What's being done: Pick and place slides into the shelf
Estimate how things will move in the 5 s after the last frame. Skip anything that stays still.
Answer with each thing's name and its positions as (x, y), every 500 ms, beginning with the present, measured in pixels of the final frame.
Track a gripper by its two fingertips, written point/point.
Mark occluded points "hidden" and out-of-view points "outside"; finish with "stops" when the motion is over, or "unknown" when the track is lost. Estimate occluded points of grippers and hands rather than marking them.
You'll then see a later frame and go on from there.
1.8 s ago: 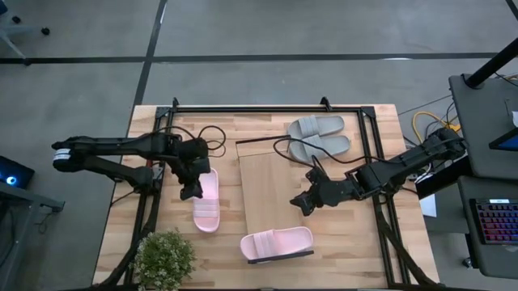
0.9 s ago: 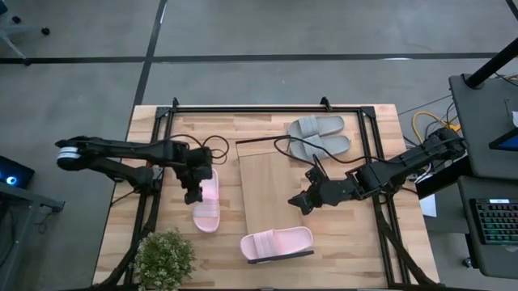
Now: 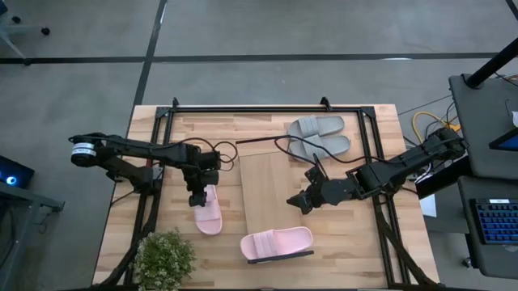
pink slide: (206, 203) (206, 203) (206, 204) (207, 204) (207, 205) (207, 204) (206, 203) (203, 200) (200, 192) (197, 192) (204, 196)
robot's left gripper: (204, 202)/(204, 206) (204, 201)/(204, 205) (204, 205)/(204, 209) (205, 209)/(205, 212) (208, 212)/(208, 212) (207, 212)/(207, 212) (208, 206)/(208, 206) (200, 203)/(200, 203) (195, 196)/(195, 196) (191, 199)/(191, 199) (193, 205)/(193, 205)
robot's right gripper: (287, 201)/(290, 199) (287, 201)/(290, 199) (286, 201)/(289, 199) (286, 201)/(289, 199) (286, 201)/(289, 199) (286, 201)/(289, 199) (285, 197)/(288, 195) (282, 191)/(285, 190) (280, 182)/(283, 181) (282, 167)/(285, 166) (282, 165)/(285, 165)

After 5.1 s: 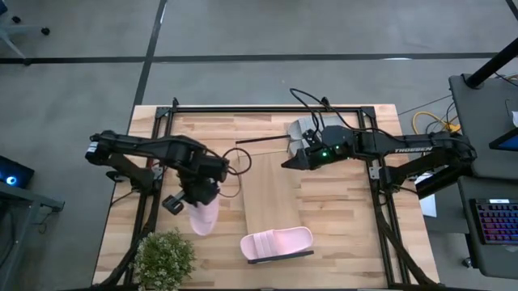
pink slide: (205, 197) (218, 205) (221, 208) (222, 210) (222, 210) (222, 210) (222, 210) (224, 209) stops
robot's left gripper: (197, 206)/(197, 206) (207, 214)/(207, 214) (209, 219)/(209, 219) (209, 220)/(209, 220) (209, 221)/(209, 221) (209, 221)/(209, 221) (210, 221)/(210, 221) (213, 218)/(213, 218) (214, 217)/(214, 217) stops
robot's right gripper: (282, 165)/(285, 165) (276, 160)/(280, 161) (264, 161)/(267, 163) (244, 163)/(247, 163) (240, 171)/(243, 171) (239, 171)/(243, 171) (239, 172)/(243, 171) (240, 176)/(243, 176) (240, 178)/(243, 177) (238, 180)/(242, 179) (236, 181)/(239, 180)

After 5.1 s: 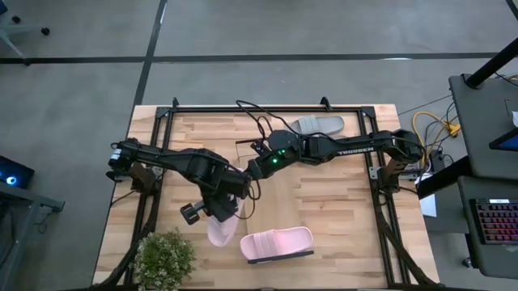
pink slide: (227, 207) (227, 205) (227, 204) (229, 200) (231, 192) (236, 178) (244, 178) (249, 183) (251, 191) (256, 197) (259, 199)
robot's left gripper: (217, 215)/(217, 215) (218, 214)/(218, 214) (221, 210)/(217, 214) (231, 209)/(226, 217) (241, 209)/(237, 218) (237, 175)/(235, 185) (231, 147)/(232, 157) (232, 147)/(233, 157) (232, 141)/(233, 151) stops
robot's right gripper: (237, 180)/(239, 180) (238, 180)/(239, 180) (238, 178)/(239, 178) (239, 174)/(240, 174) (242, 165)/(243, 165) (249, 154)/(250, 154) (261, 155)/(262, 154) (268, 163)/(269, 164) (273, 173)/(275, 174) (278, 180)/(279, 180) (284, 186)/(285, 187)

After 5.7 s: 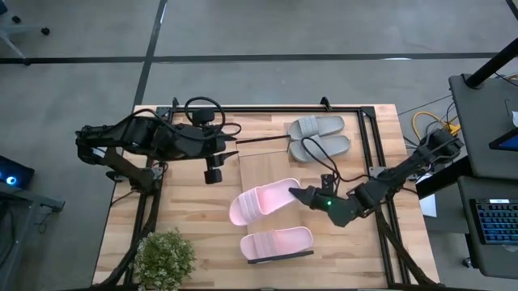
pink slide: (264, 202) (261, 215) (264, 215) (267, 215) (269, 216) (270, 216) (270, 216) (270, 216) (272, 221) stops
robot's right gripper: (289, 189)/(290, 189) (285, 204)/(285, 205) (288, 202)/(289, 202) (289, 203)/(290, 203) (294, 207)/(294, 207) (294, 207)/(295, 208) (293, 205)/(294, 205) (293, 208)/(294, 208) (295, 212)/(297, 213) (295, 216)/(298, 217) (296, 218)/(301, 220)

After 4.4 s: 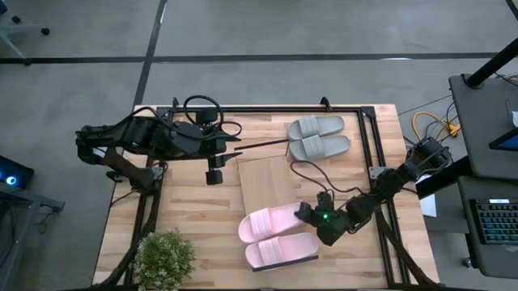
robot's left gripper: (240, 140)/(241, 151) (240, 140)/(241, 151) (240, 140)/(241, 151) (239, 141)/(241, 151) (246, 140)/(248, 150) (263, 127)/(266, 134) (271, 121)/(273, 125) (270, 120)/(272, 122) (274, 122)/(276, 124) (276, 126)/(277, 128) (277, 129)/(278, 131)
robot's right gripper: (295, 215)/(298, 216) (296, 218)/(301, 219) (298, 219)/(304, 220) (309, 207)/(316, 208) (313, 197)/(320, 198) (314, 195)/(320, 195) (312, 195)/(317, 195) (311, 192)/(316, 193) (322, 177)/(328, 178) (329, 167)/(333, 170) (333, 162)/(336, 165)

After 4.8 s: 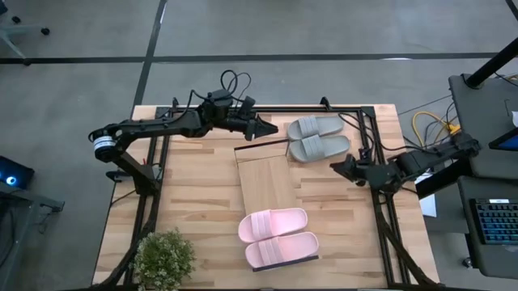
robot's right gripper: (330, 165)/(334, 169) (335, 160)/(338, 164) (336, 152)/(339, 156) (328, 150)/(331, 154) (325, 147)/(329, 150) (321, 149)/(325, 151) (318, 149)/(323, 151) (315, 149)/(318, 151) (314, 151)/(316, 152) (315, 149)/(315, 149) (317, 148)/(317, 148)

